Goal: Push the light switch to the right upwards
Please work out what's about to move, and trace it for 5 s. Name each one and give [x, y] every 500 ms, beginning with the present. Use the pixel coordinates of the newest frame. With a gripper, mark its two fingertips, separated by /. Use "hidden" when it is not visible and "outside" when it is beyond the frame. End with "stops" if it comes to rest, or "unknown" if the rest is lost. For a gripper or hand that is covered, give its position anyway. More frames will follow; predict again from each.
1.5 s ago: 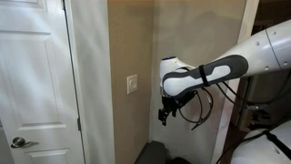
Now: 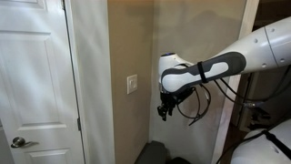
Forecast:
black robot gripper: [165, 121]/[170, 115] [162, 116]/[166, 113] [159, 112]/[162, 110] [156, 107]/[158, 106] [152, 99]/[153, 98] [147, 90]/[148, 90] [144, 87]/[145, 87] [141, 86]/[142, 85] [138, 84]/[139, 84] [134, 84]/[136, 84] [133, 84]/[134, 83]

